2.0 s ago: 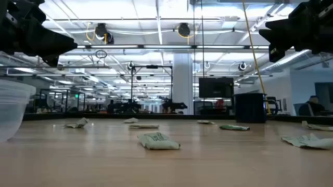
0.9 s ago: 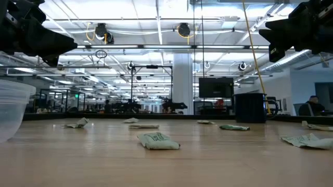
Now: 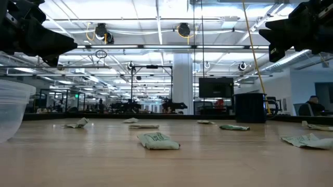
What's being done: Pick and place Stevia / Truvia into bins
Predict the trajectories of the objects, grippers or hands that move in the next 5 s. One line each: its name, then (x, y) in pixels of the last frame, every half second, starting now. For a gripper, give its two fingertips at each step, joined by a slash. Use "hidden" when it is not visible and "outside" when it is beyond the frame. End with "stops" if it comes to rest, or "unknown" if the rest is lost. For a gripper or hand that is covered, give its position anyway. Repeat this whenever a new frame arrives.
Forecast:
pale green sweetener packet: (318, 126) (318, 126) (318, 126) (318, 126) (318, 126) (318, 126) (318, 126) (318, 126) (321, 126) (327, 100) hidden
robot's left gripper: (75, 46)/(72, 42) (75, 46)/(72, 42) (76, 46)/(72, 42) (76, 44)/(72, 41) (77, 35)/(73, 30) (77, 26)/(74, 20) (77, 16)/(76, 12) (76, 13)/(76, 9) (76, 13)/(76, 9) (76, 13)/(77, 10) (78, 16)/(78, 13)
robot's right gripper: (266, 34)/(260, 39) (266, 34)/(260, 39) (266, 34)/(260, 39) (266, 27)/(261, 33) (265, 26)/(260, 32) (256, 45)/(253, 51) (308, 98)/(304, 101) (308, 120)/(306, 119) (313, 129)/(313, 128) (315, 94)/(315, 94) outside

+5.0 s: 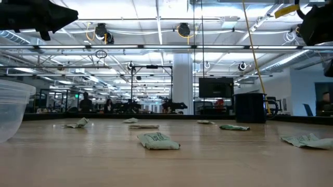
robot's left gripper: (78, 16)/(78, 13) (78, 16)/(78, 12) (78, 16)/(78, 12) (82, 27)/(82, 24) (99, 63)/(99, 61) (122, 89)/(124, 89) (131, 111)/(132, 112) (134, 121)/(136, 121) (132, 123)/(135, 124) (132, 120)/(132, 120) (133, 106)/(133, 106)
robot's right gripper: outside outside outside outside (270, 30)/(268, 31) (248, 50)/(247, 50) (244, 70)/(244, 70) (242, 68)/(242, 68) stops

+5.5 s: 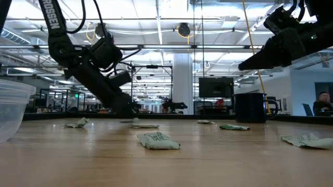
pale green sweetener packet: (130, 121) (128, 118) (128, 119) (130, 120) (130, 120) (130, 119) (126, 108) (48, 50) (3, 81) (2, 113) hidden
clear plastic bin: (11, 108) (11, 108) (11, 108) (11, 108) (11, 108) (11, 108) (11, 108) (11, 108) (11, 108) (13, 97) (11, 102)
robot's left gripper: (130, 115)/(134, 118) (129, 119)/(129, 120) (129, 119)/(129, 119) (130, 94)/(130, 94) (130, 112)/(134, 113) (128, 122)/(131, 123) (127, 107)/(127, 107) (49, 51)/(48, 51) outside outside outside
robot's right gripper: (241, 64)/(240, 65) (241, 64)/(240, 65) (241, 64)/(240, 65) (241, 64)/(240, 65) (241, 64)/(240, 65) (239, 61)/(239, 62) (239, 61)/(239, 62) (240, 61)/(239, 62) (238, 61)/(238, 62) (231, 55)/(233, 56) (227, 47)/(226, 50)

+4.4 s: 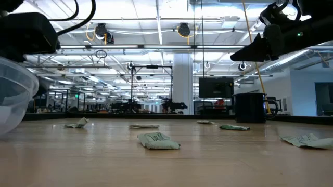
pale green sweetener packet: (206, 122) (206, 122) (206, 122) (206, 122) (206, 122) (207, 122) (209, 122) (209, 122) (209, 122) (210, 120) (270, 59)
clear plastic bin: (13, 97) (11, 100) (9, 109) stops
robot's left gripper: outside outside (30, 32)/(15, 15) (103, 44)/(101, 41) (102, 53)/(100, 50) (102, 53)/(100, 50) (103, 53)/(101, 50) (106, 50)/(104, 48) stops
robot's right gripper: (232, 55)/(233, 56) (228, 46)/(227, 48) (215, 59)/(215, 60) (204, 113)/(204, 109) (206, 124)/(208, 121) (208, 121)/(208, 121) (202, 69)/(202, 69) (210, 108)/(212, 105) (213, 122)/(215, 119) (213, 113)/(213, 113) (229, 56)/(229, 56)

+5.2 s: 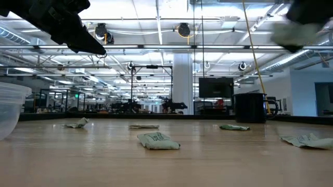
bent pale green sweetener packet: (77, 124) (77, 124) (77, 124) (77, 124) (77, 124) (77, 124) (72, 100) (67, 76) (61, 52) hidden hidden
robot's left gripper: (105, 51)/(104, 49) (105, 51)/(104, 48) (105, 51)/(104, 48) (97, 69)/(96, 66) (89, 104)/(87, 105) (91, 111)/(84, 112) (88, 127)/(81, 131) (90, 126)/(90, 126) (67, 59)/(66, 59) outside outside
robot's right gripper: (296, 24)/(296, 24) outside outside outside outside (251, 43)/(248, 47) (227, 47)/(226, 48) (224, 49)/(224, 50) (225, 50)/(224, 51) (223, 50)/(223, 52) (217, 57)/(217, 58)

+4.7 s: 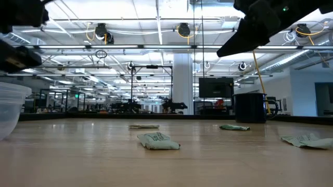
green and white sweetener packet: (234, 127) (234, 127) (234, 127) (234, 127) (228, 127) (228, 106) hidden hidden hidden hidden hidden
robot's left gripper: outside outside (32, 36)/(17, 22) (101, 53)/(95, 50) (114, 61)/(111, 59) (115, 61)/(113, 60) (116, 61)/(113, 60) (123, 57)/(121, 57) (123, 57)/(122, 57) (130, 52)/(129, 51) (137, 97)/(135, 99)
robot's right gripper: (219, 53)/(219, 54) (215, 59)/(215, 60) (210, 73)/(209, 76) (232, 110)/(229, 111) (235, 134)/(234, 131) (232, 118)/(232, 118) (299, 74)/(299, 74) outside outside outside (284, 15)/(282, 19)

